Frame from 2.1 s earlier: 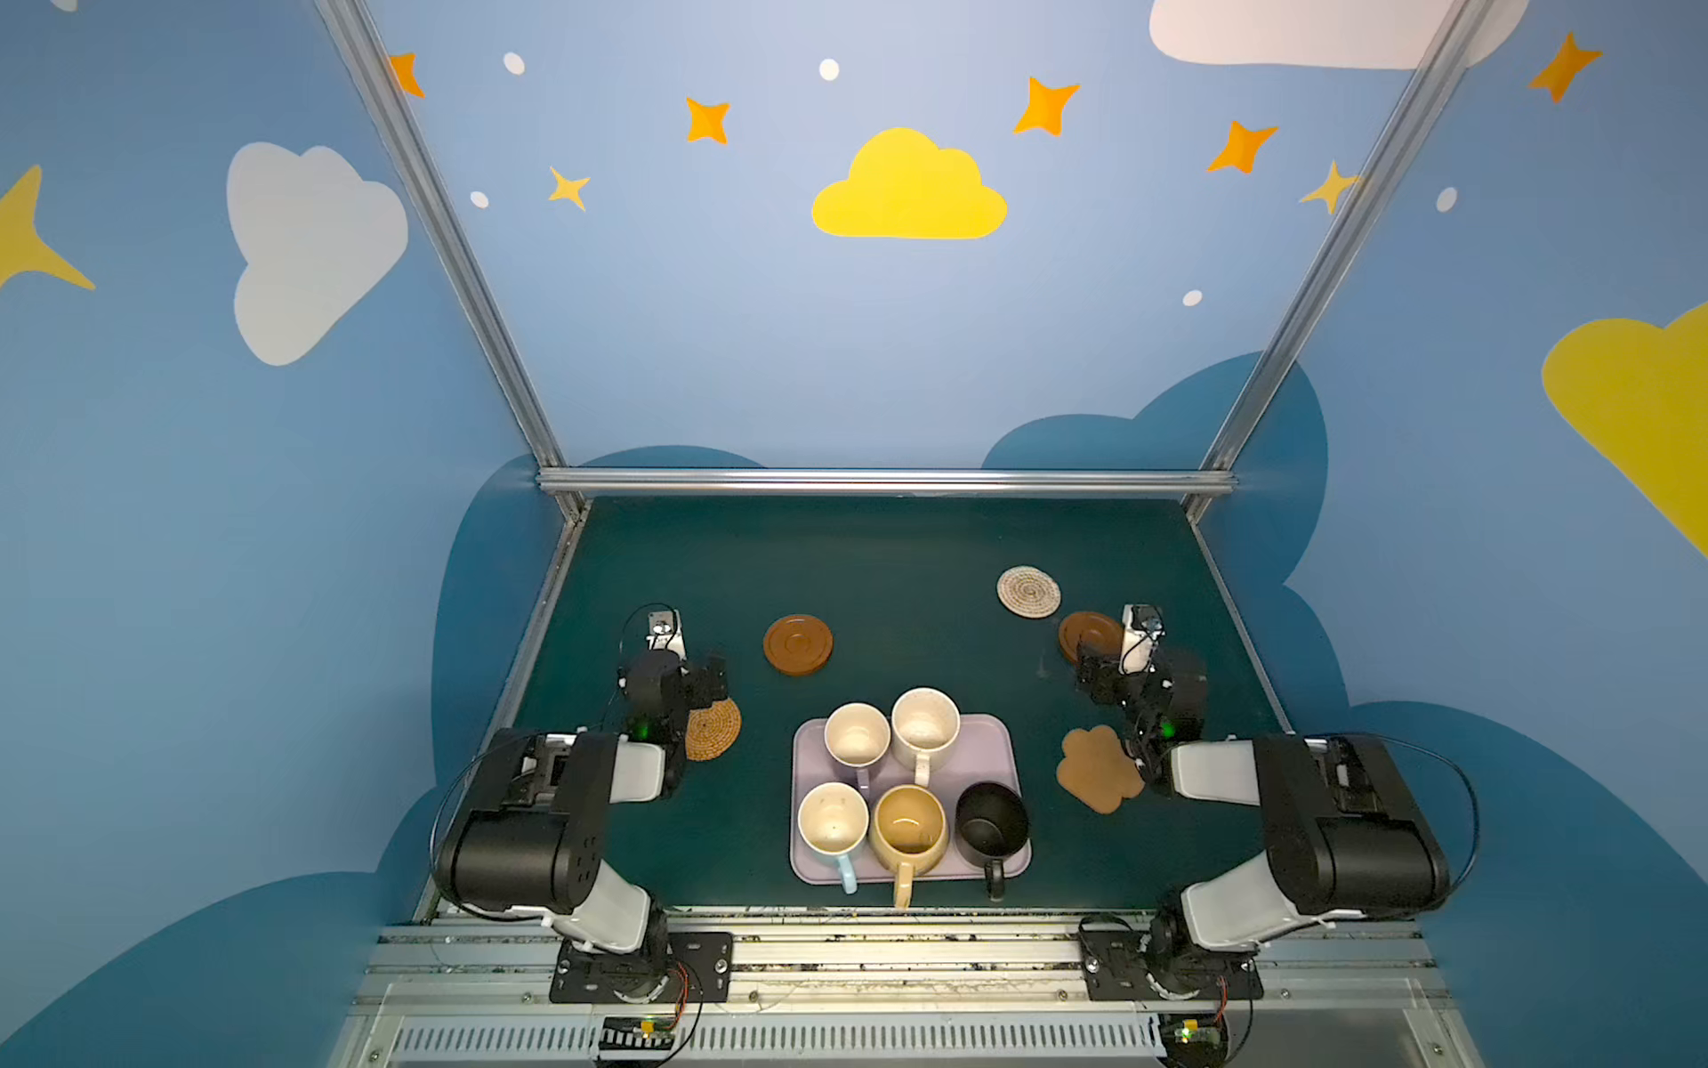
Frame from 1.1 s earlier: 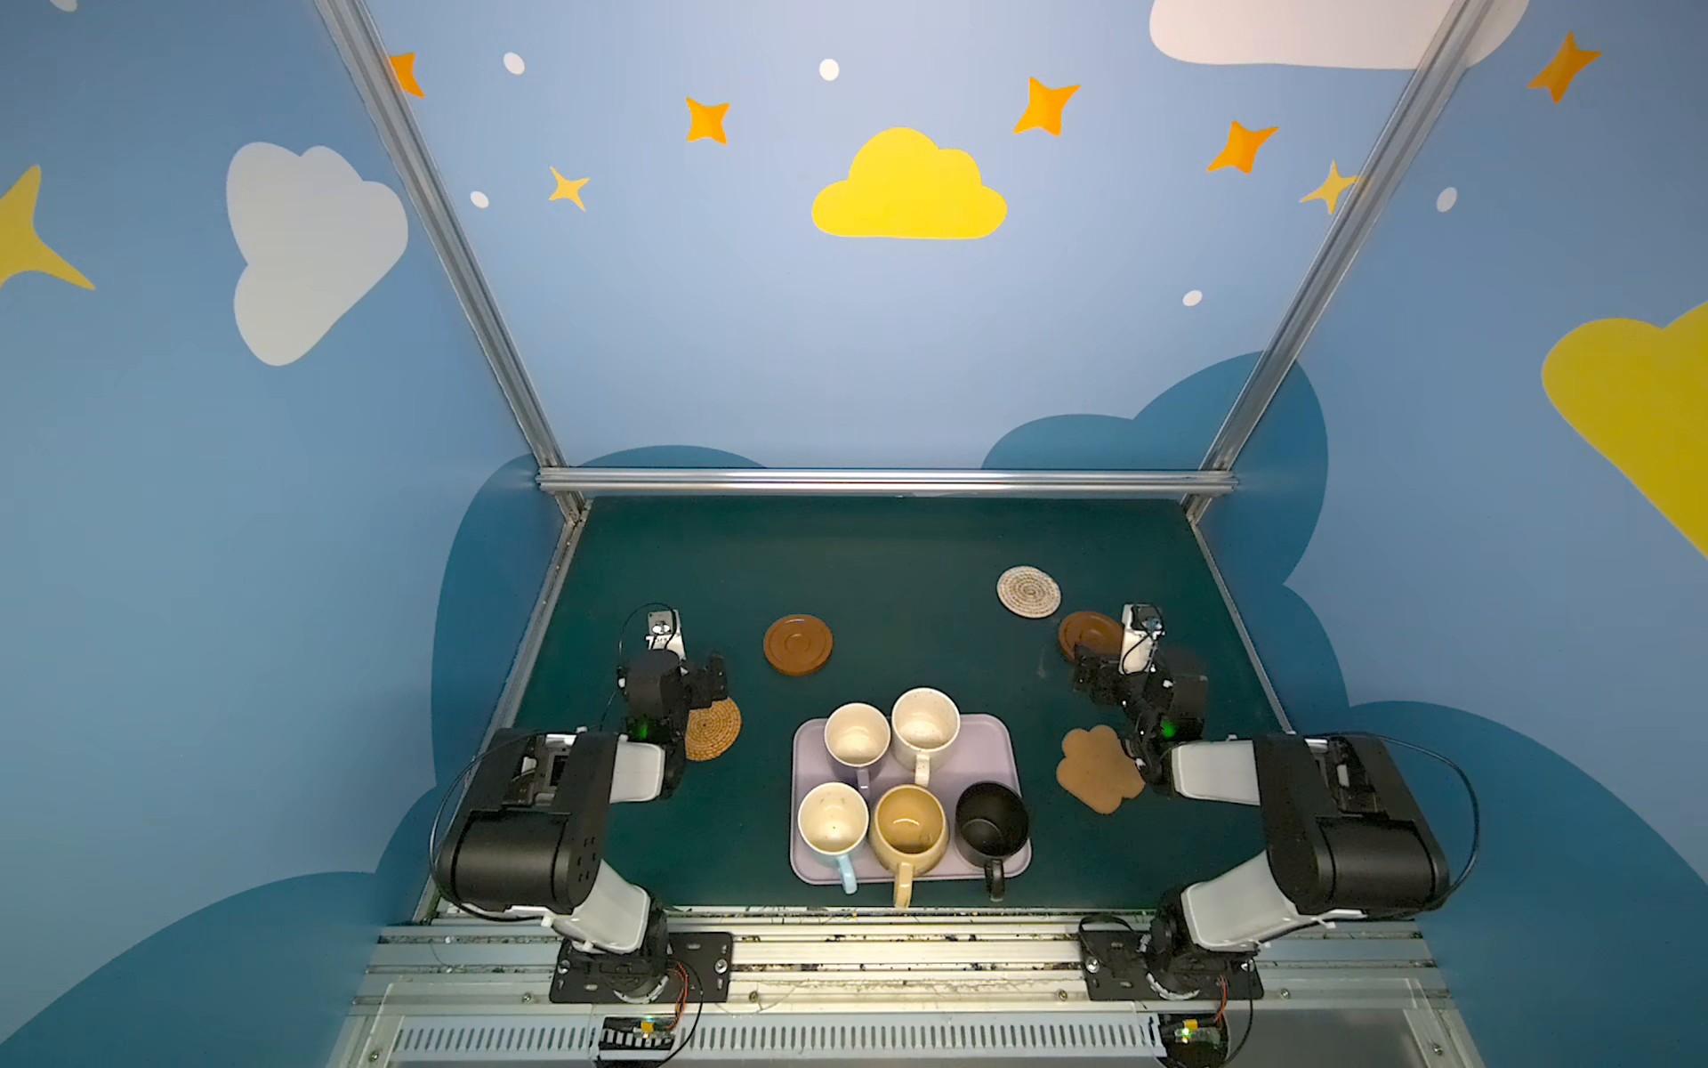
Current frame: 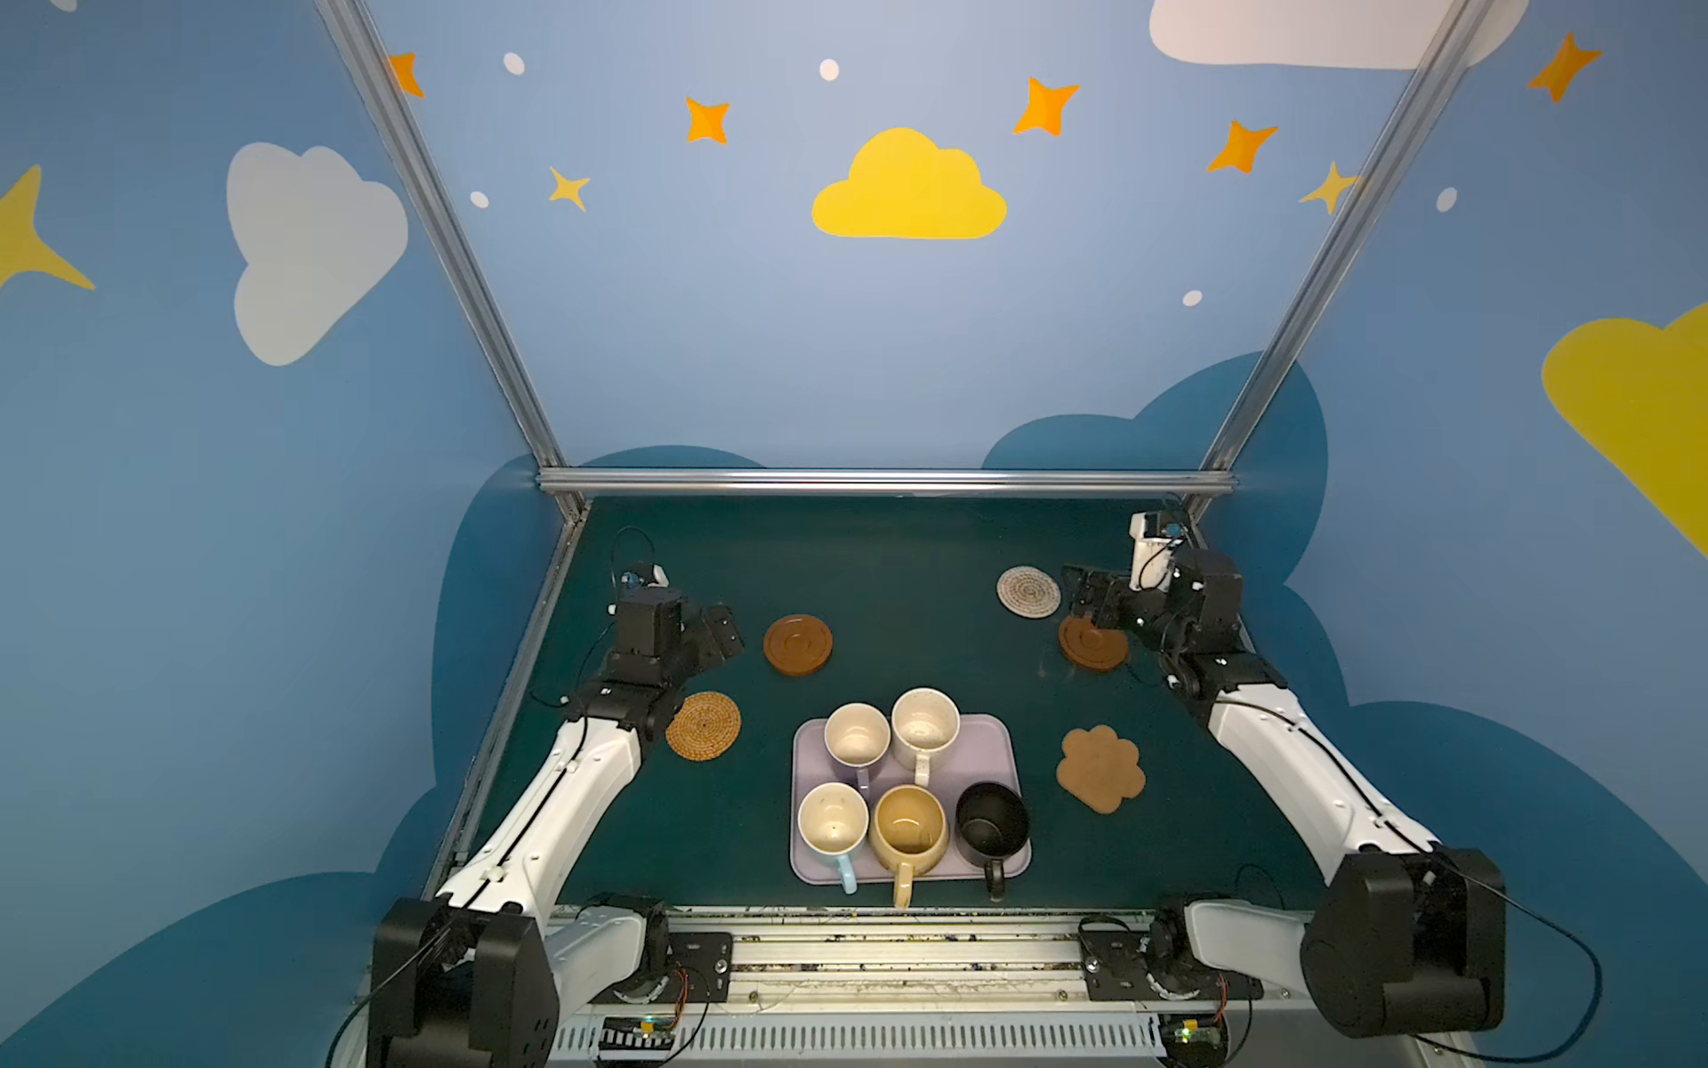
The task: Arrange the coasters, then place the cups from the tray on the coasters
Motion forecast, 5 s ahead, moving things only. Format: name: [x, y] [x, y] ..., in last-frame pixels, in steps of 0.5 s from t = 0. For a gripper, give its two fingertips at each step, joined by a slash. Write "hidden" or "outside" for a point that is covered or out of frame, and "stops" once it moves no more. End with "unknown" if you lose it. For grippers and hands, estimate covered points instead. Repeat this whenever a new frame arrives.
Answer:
tan woven round coaster: [705, 726] [705, 726] [703, 725] [702, 724] [717, 690] [740, 664] [757, 647] stops
left gripper: [737, 649]/[729, 611] [745, 718]/[763, 694] [727, 724]/[757, 694] [710, 729]/[750, 694] [723, 696]/[761, 663] [743, 670]/[780, 640] [760, 652]/[797, 625] [758, 649]/[798, 622] [781, 643]/[818, 617] [811, 640]/[847, 621] [824, 645]/[869, 632]
right gripper: [1073, 609]/[1070, 571] [995, 603]/[982, 569] [971, 606]/[958, 573] [947, 609]/[934, 577] [945, 609]/[932, 579] [917, 617]/[901, 592] [899, 622]/[883, 600] [897, 627]/[881, 606] [903, 623]/[889, 601] [919, 621]/[905, 596] [935, 623]/[921, 599]

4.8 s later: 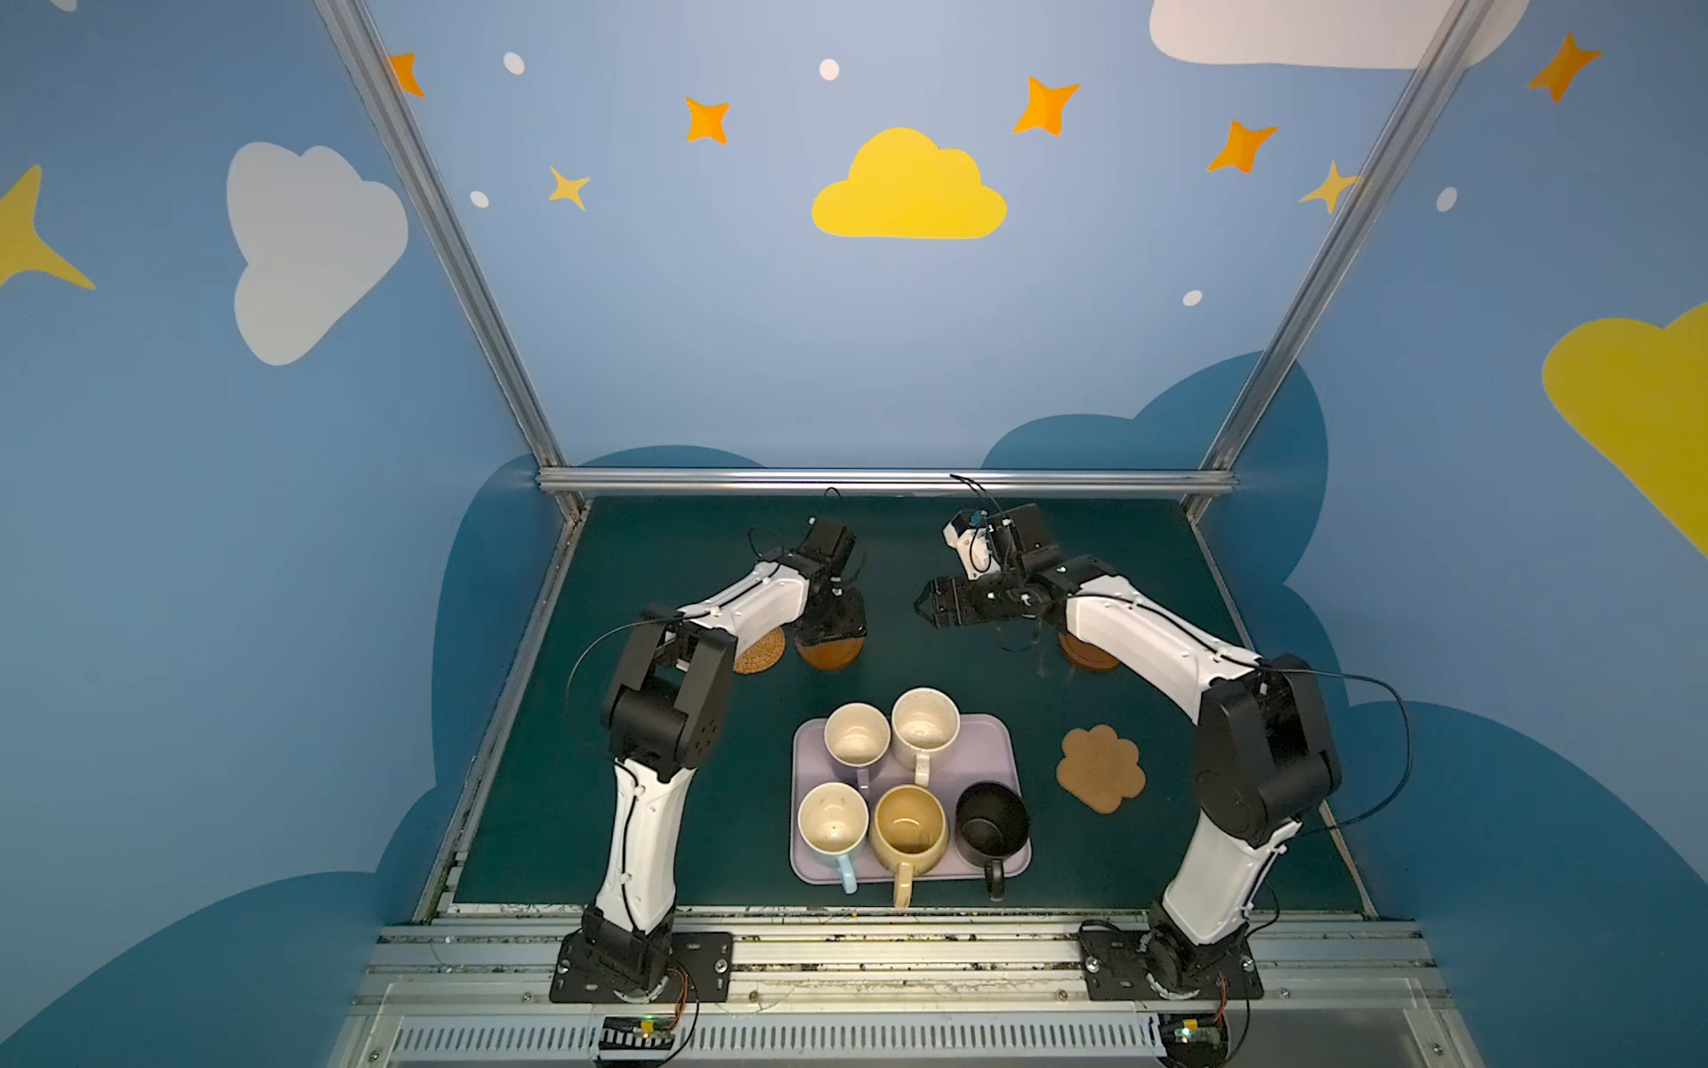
white speckled round coaster: hidden hidden hidden hidden hidden hidden [1028, 590] [1027, 590] [1024, 590] [1020, 592] [998, 609]
left gripper: [822, 643]/[865, 630] [827, 646]/[875, 635] [835, 646]/[881, 635] [870, 619]/[888, 595] [883, 609]/[891, 579] [883, 609]/[889, 577] [890, 601]/[894, 569] [906, 586]/[906, 554] stops
right gripper: [931, 622]/[918, 598] [939, 625]/[926, 601] [939, 625]/[926, 601] [949, 617]/[938, 591] [978, 606]/[962, 581] [1021, 593]/[996, 570] [1048, 586]/[1018, 566] [1050, 589]/[1018, 573] [1041, 594]/[1009, 583] [1032, 601]/[997, 594] [1008, 616]/[970, 611]

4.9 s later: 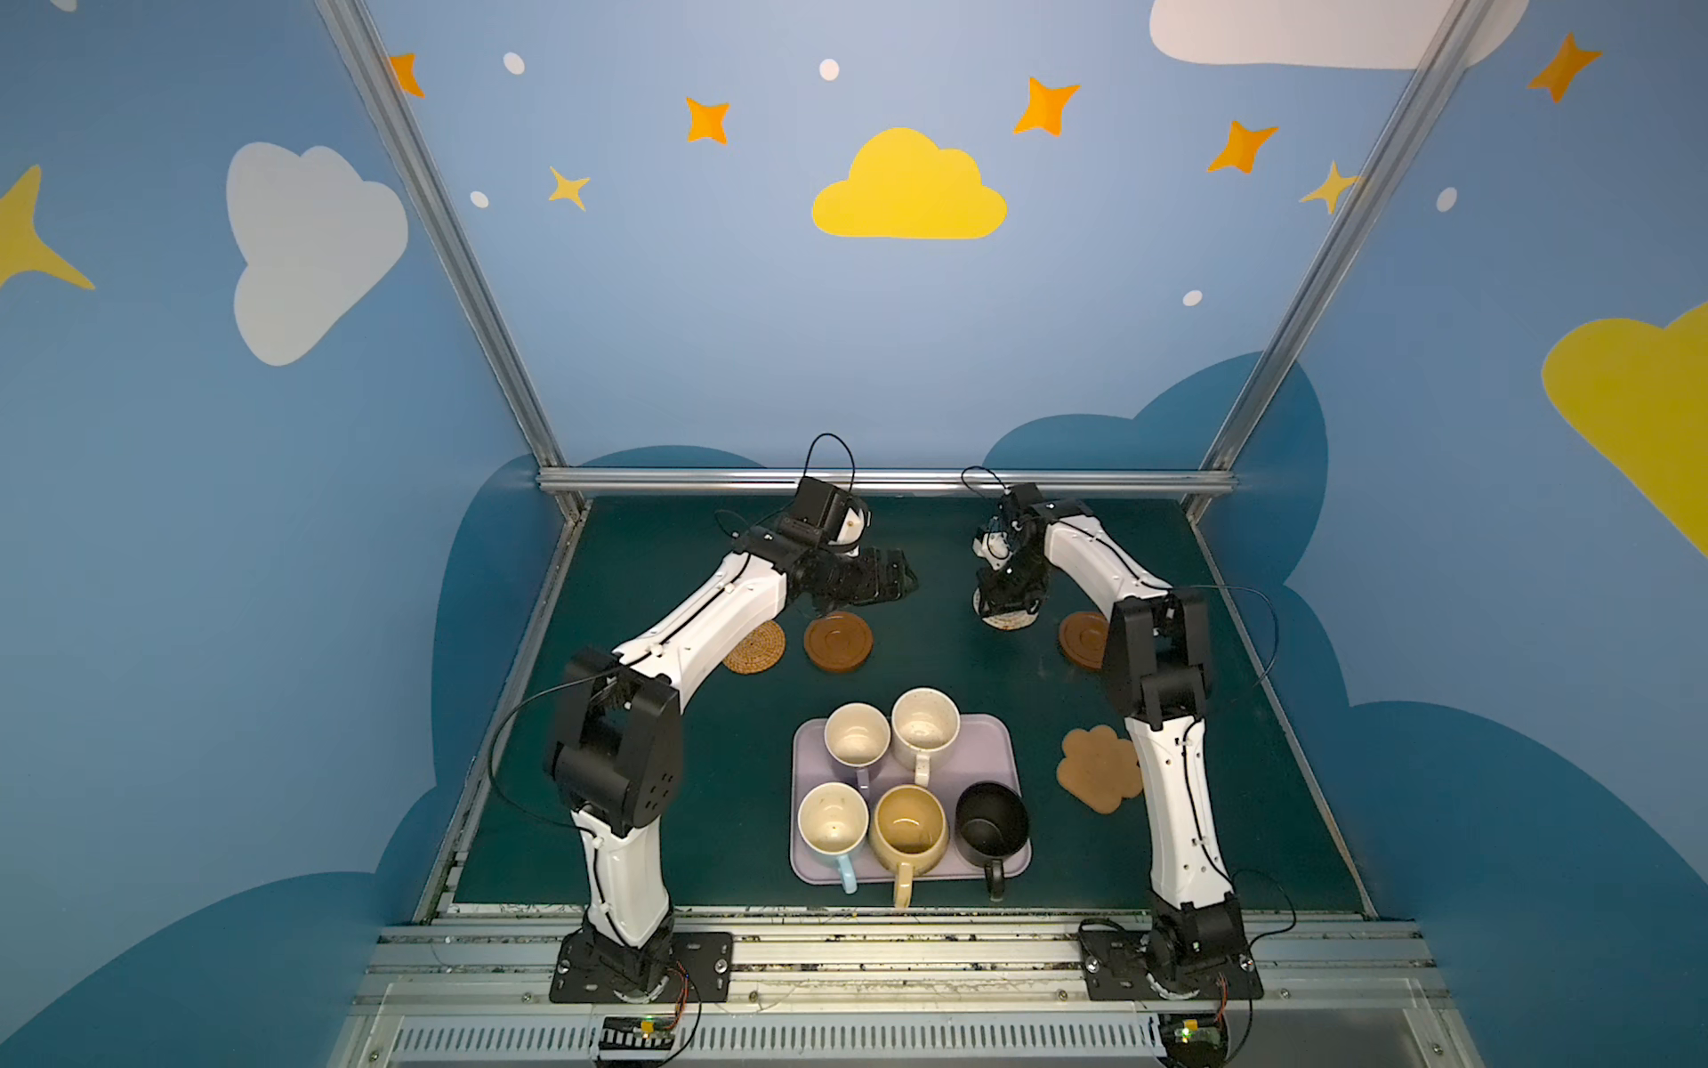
white speckled round coaster: [1006, 603] [963, 630] [948, 636] stops
left gripper: [907, 593]/[907, 558] [889, 595]/[886, 561] [883, 599]/[882, 563] [882, 601]/[882, 563] [899, 596]/[901, 560] [931, 598]/[934, 564] [961, 608]/[967, 574] [974, 617]/[979, 583] stops
right gripper: [1017, 611]/[979, 606] [974, 633]/[934, 630] [959, 639]/[919, 636] [953, 641]/[913, 637] [956, 622]/[929, 607] [992, 606]/[978, 581] [1046, 607]/[1035, 578] [1082, 622]/[1055, 607] [1098, 634]/[1061, 622] stops

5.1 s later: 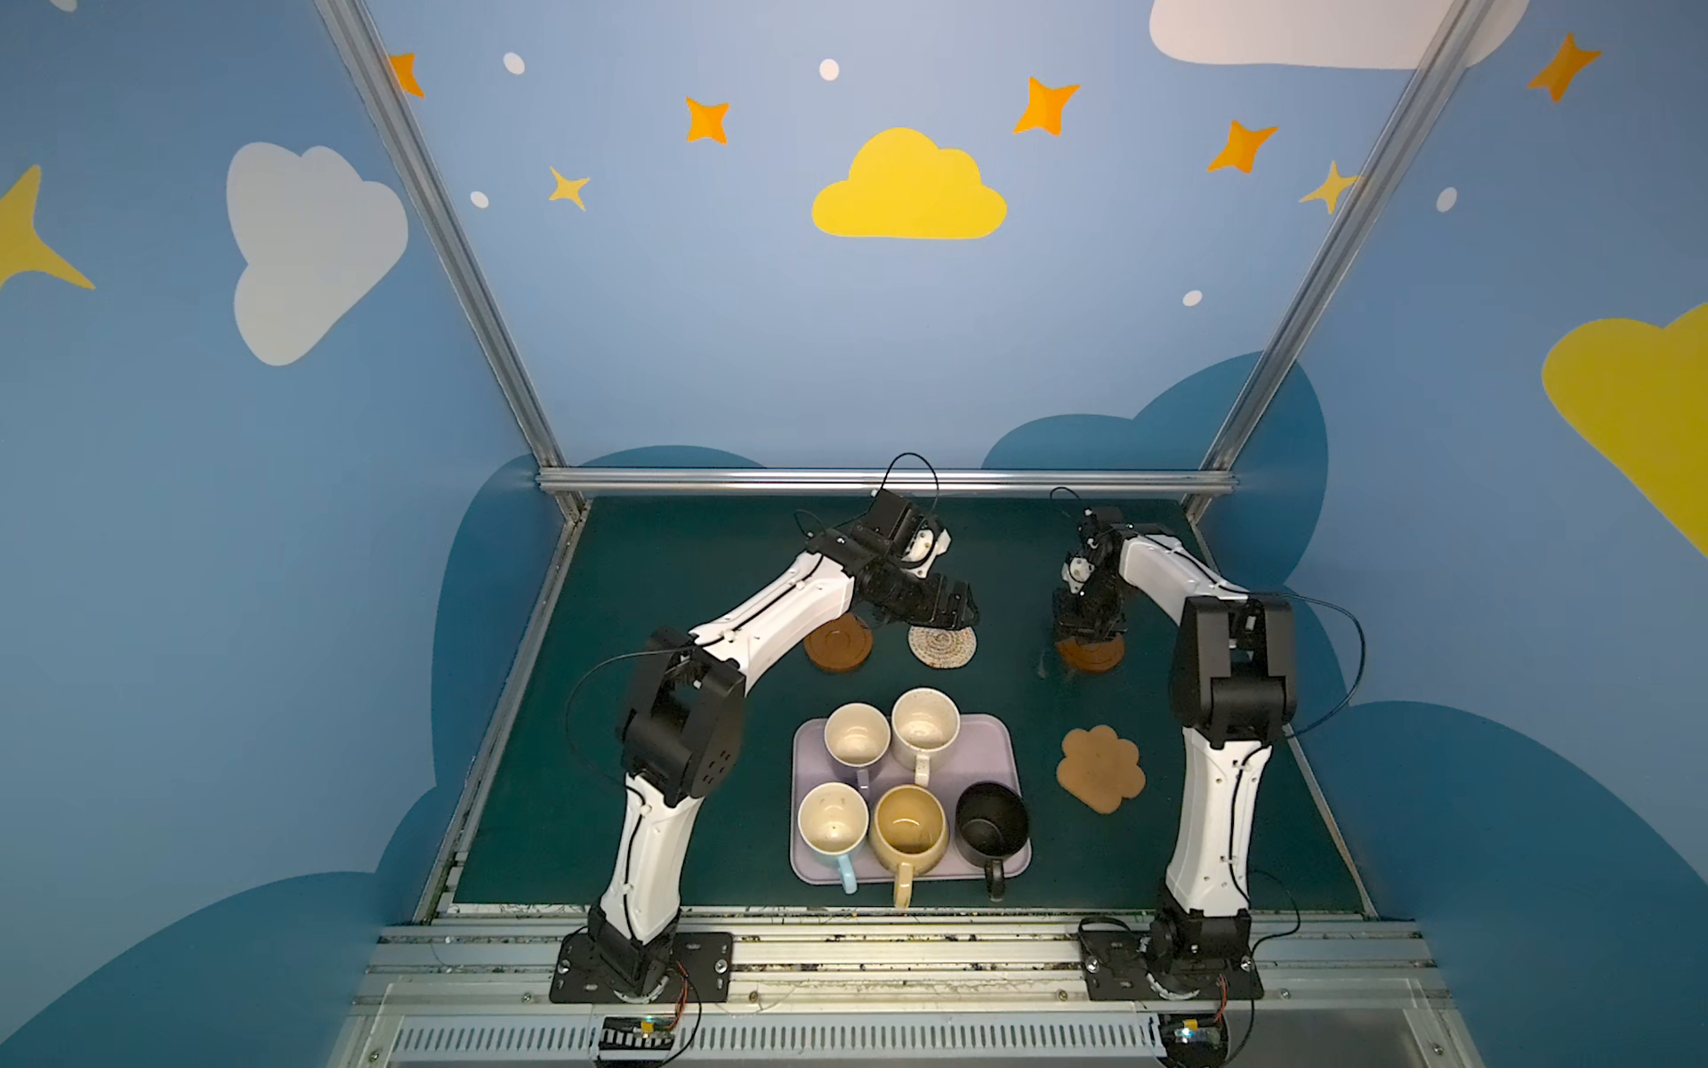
brown wooden round coaster: [1089, 643] [1053, 644] [1016, 645] [987, 646] [987, 646] [987, 646] [987, 646] [990, 645] stops
left gripper: [966, 625]/[971, 590] [956, 625]/[959, 590] [945, 625]/[947, 590] stops
right gripper: [1094, 641]/[1054, 630] [1061, 642]/[1020, 632] [1027, 643]/[985, 634] [1001, 643]/[959, 635] [1005, 641]/[966, 635] [1009, 641]/[970, 634] [1011, 641]/[971, 633] [1013, 640]/[974, 632] [1016, 639]/[977, 630] [1019, 638]/[981, 628] [1007, 617]/[984, 602]

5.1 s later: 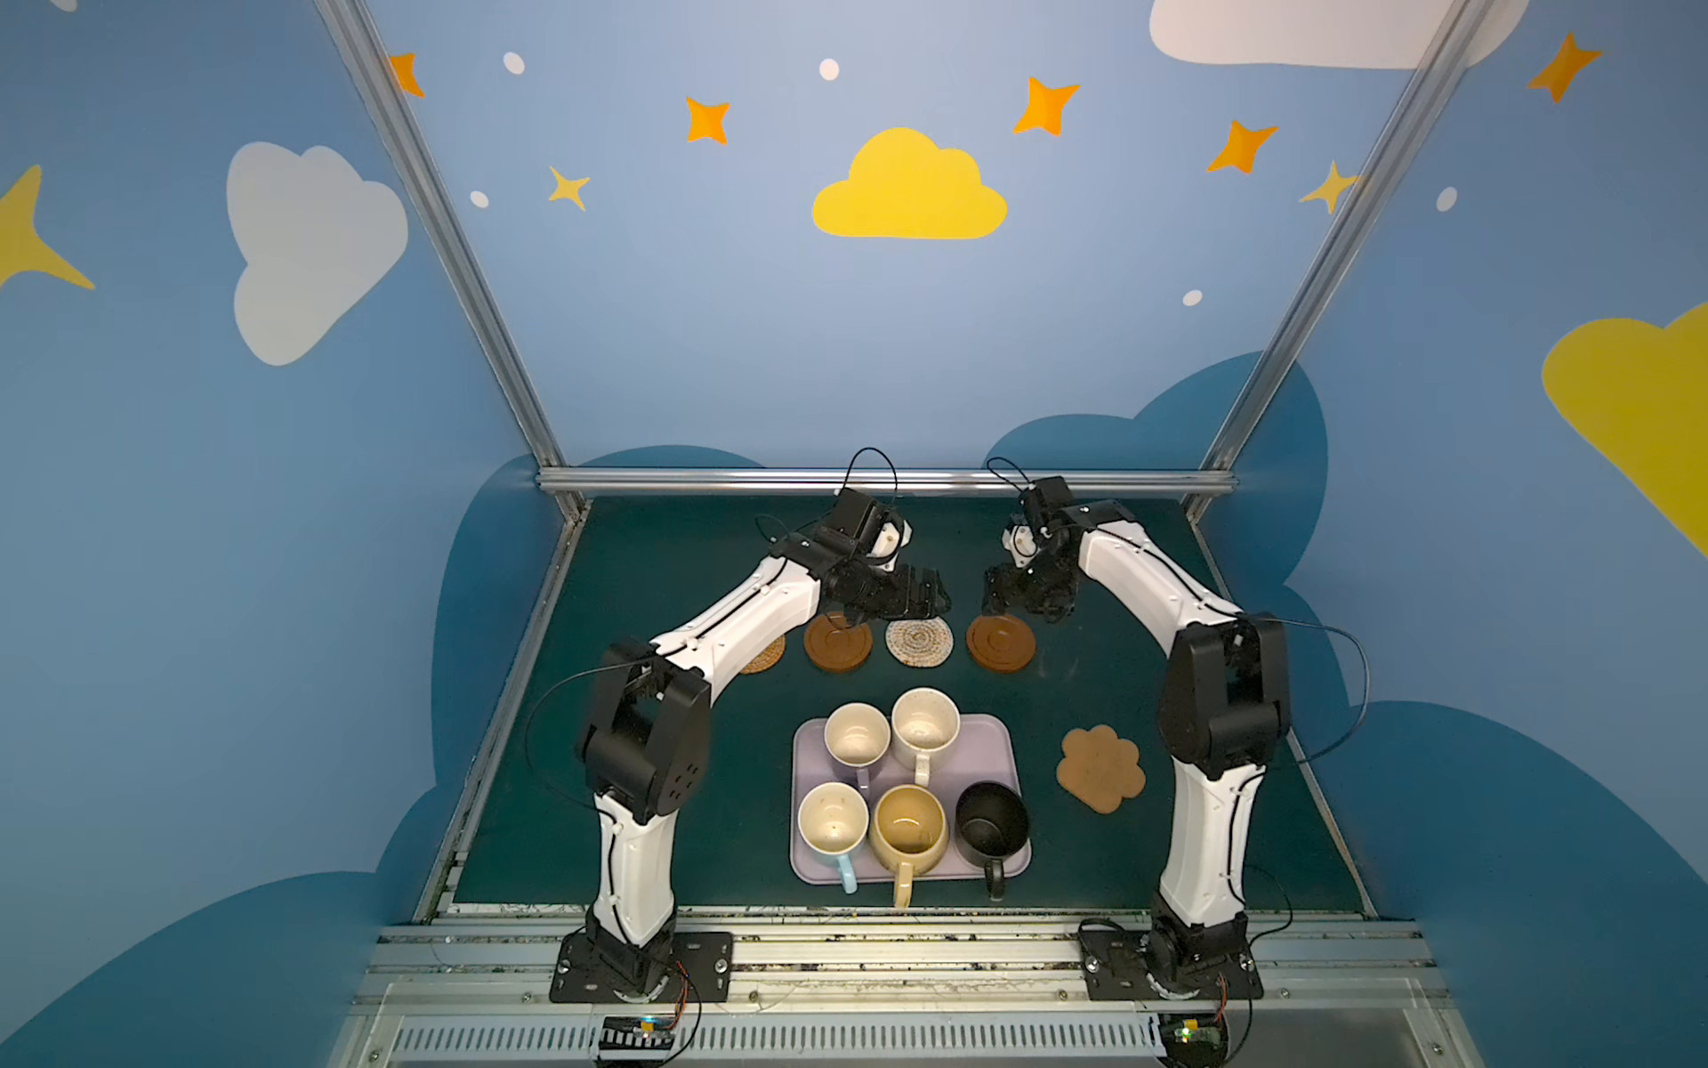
paw-shaped cork coaster: [1100, 766] [1100, 766] [1100, 766] [1100, 766] [1100, 766] [1100, 766] [1098, 737] [1087, 693] [1082, 664] stops
left gripper: [942, 611]/[942, 577] [955, 636]/[960, 600] [965, 656]/[973, 619] [968, 668]/[978, 633] [969, 670]/[979, 635] [954, 670]/[967, 633] [950, 664]/[962, 627] [957, 655]/[967, 619] [963, 649]/[971, 613] [961, 649]/[969, 611] [951, 641]/[957, 603]
right gripper: [1003, 611]/[985, 595] [1045, 672]/[1040, 639] [1076, 725]/[1069, 684] [1091, 768]/[1061, 733] [1101, 779]/[1062, 744] [1102, 773]/[1060, 741] [1099, 744]/[1056, 717] [1089, 701]/[1049, 679] [1082, 673]/[1048, 655] [1086, 667]/[1051, 651] [1077, 659]/[1054, 635]

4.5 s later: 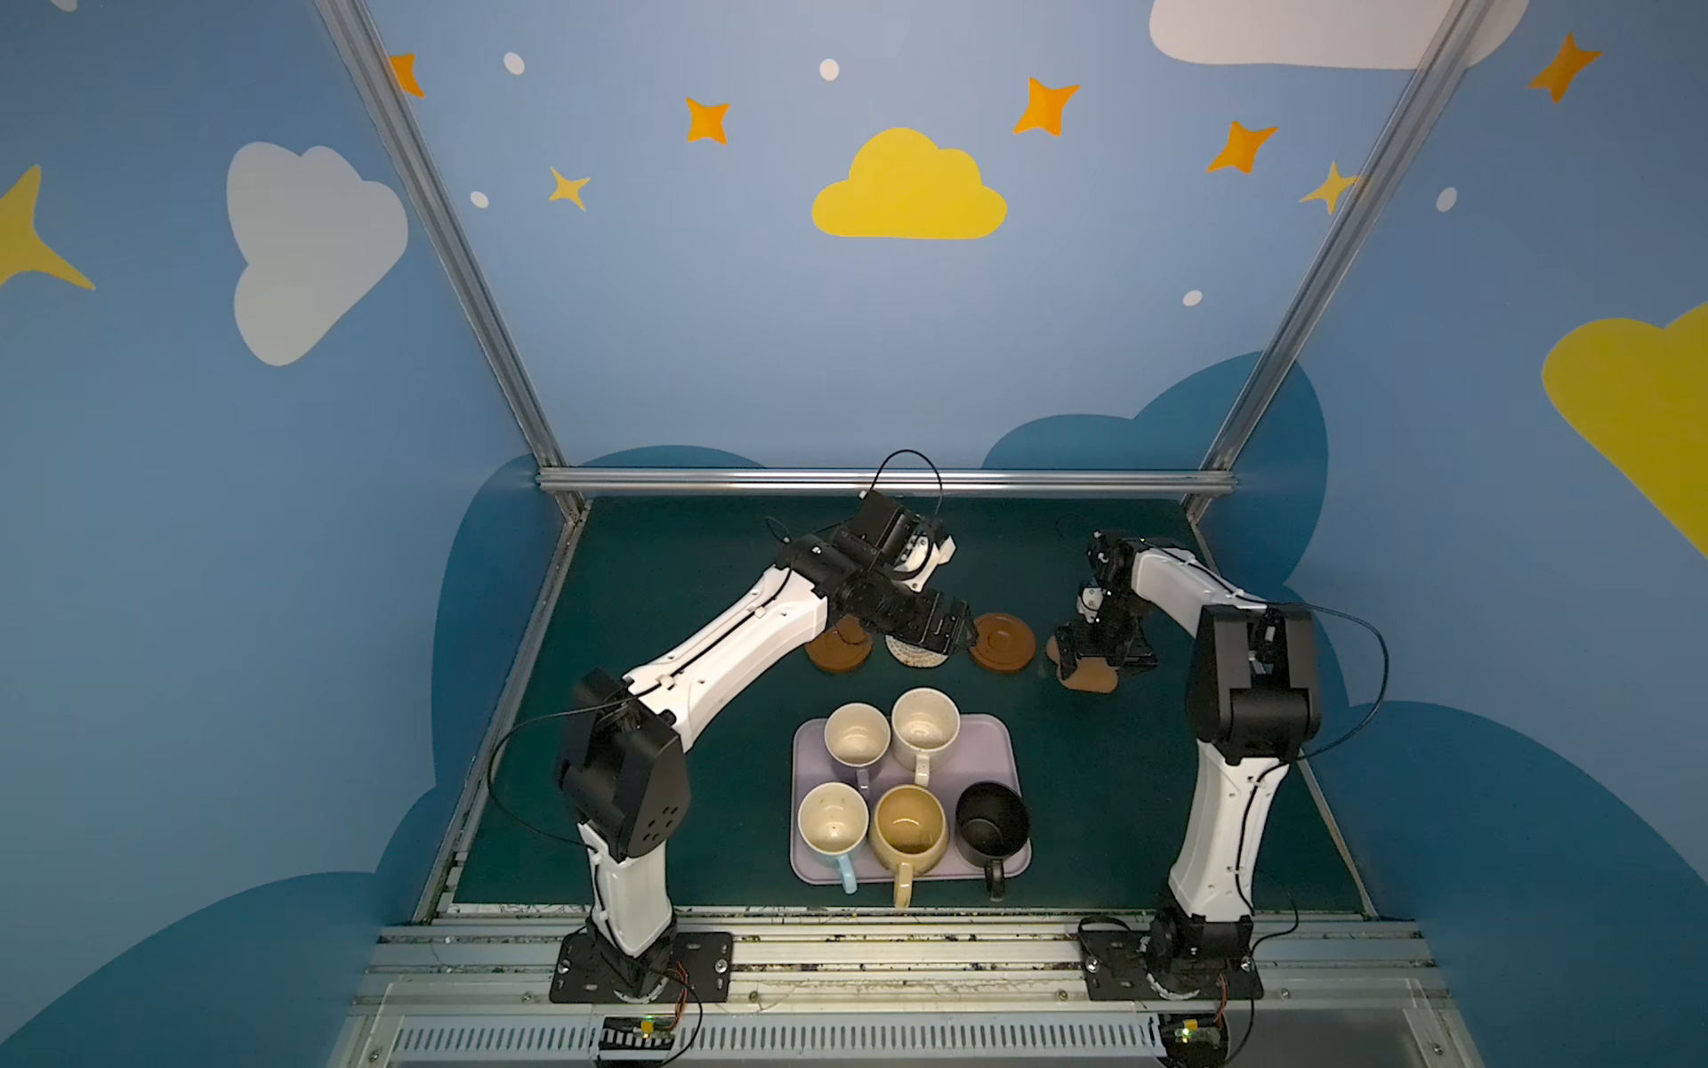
left gripper: [961, 649]/[969, 611] [951, 641]/[957, 603] [942, 633]/[945, 595] [891, 673]/[897, 637] [870, 748]/[891, 721] [849, 766]/[881, 753] [846, 774]/[883, 764] [848, 778]/[885, 769] stops
right gripper: [1086, 667]/[1051, 651] [1077, 659]/[1054, 635] [1067, 651]/[1057, 619] [1033, 660]/[1032, 623] [1006, 708]/[1003, 673] [961, 748]/[947, 716] [945, 758]/[929, 732] stops

